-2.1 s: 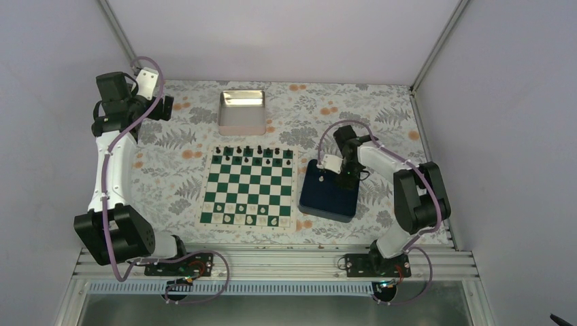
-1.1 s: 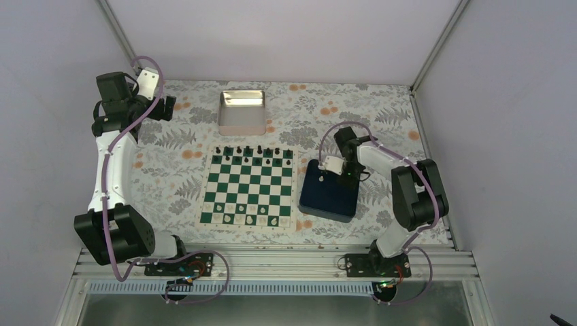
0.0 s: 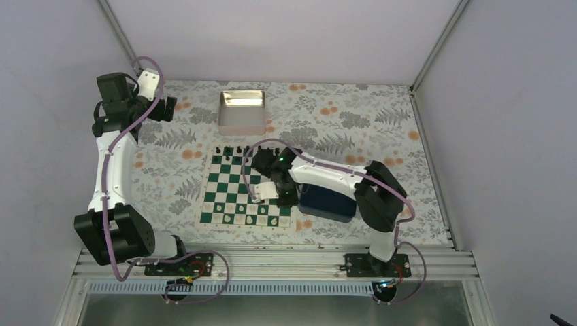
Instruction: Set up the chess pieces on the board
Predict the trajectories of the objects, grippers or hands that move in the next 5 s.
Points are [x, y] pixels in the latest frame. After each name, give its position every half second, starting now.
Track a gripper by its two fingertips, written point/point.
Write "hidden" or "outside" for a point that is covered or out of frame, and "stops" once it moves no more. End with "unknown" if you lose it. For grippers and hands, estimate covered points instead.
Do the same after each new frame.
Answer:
white pawn: hidden hidden hidden hidden [331, 194] [334, 202] [340, 206] stops
robot's right gripper: [285, 203]/[285, 201] [273, 207]/[273, 205] [274, 209]/[274, 208] [275, 211]/[275, 208] [279, 198]/[278, 188] [329, 185]/[332, 175] [322, 185]/[325, 175] [321, 184]/[323, 176] [322, 181]/[323, 179] [304, 172]/[304, 170] [292, 203]/[291, 201]

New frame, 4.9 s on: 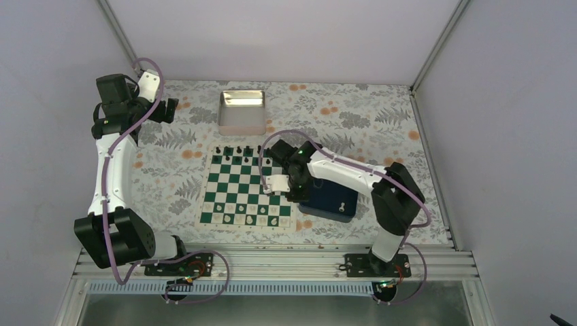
white pawn: [342, 207] [338, 205] [335, 202] [333, 200] [332, 198] [332, 196] [331, 195] hidden hidden hidden hidden
robot's right gripper: [292, 199]/[292, 198] [286, 213]/[286, 211] [286, 212]/[286, 210] [287, 213]/[286, 207] [296, 186]/[296, 172] [337, 183]/[338, 171] [334, 194]/[334, 182] [336, 197]/[336, 187] [335, 196]/[336, 186] [332, 187]/[333, 181] [331, 185]/[331, 182]

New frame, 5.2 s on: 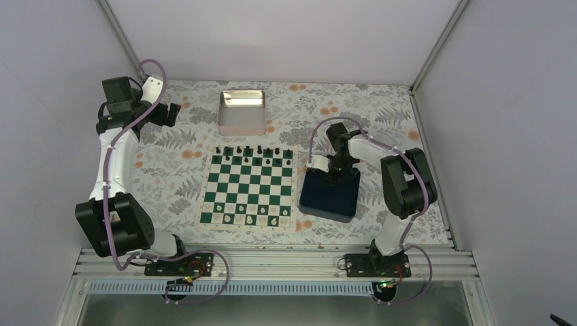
white pawn: hidden hidden [334, 195] hidden hidden hidden [317, 177] stops
robot's right gripper: [323, 185]/[323, 182] [329, 187]/[330, 178] [335, 195]/[336, 185] [334, 194]/[335, 189] [334, 192]/[335, 189] [322, 187]/[323, 185] [318, 180]/[319, 178] [316, 176]/[317, 173] [314, 174]/[317, 169] [321, 164]/[325, 151] [322, 181]/[323, 170]

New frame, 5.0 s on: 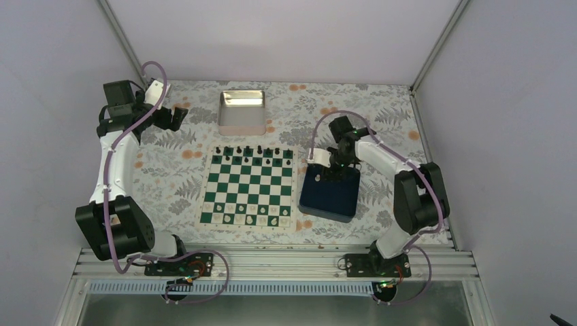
robot's left gripper: [160, 98]/[186, 111] [160, 97]/[186, 111] [159, 97]/[186, 110] [160, 97]/[186, 111] [138, 95]/[167, 108] [117, 107]/[148, 118] [114, 116]/[144, 128] [114, 119]/[144, 131] [116, 119]/[145, 131] stops
robot's right gripper: [322, 181]/[323, 169] [320, 181]/[321, 171] [317, 176]/[317, 171] [317, 169]/[317, 167] [270, 159]/[270, 156] [217, 198]/[215, 196] [204, 212]/[203, 211] [204, 215]/[203, 213] stops

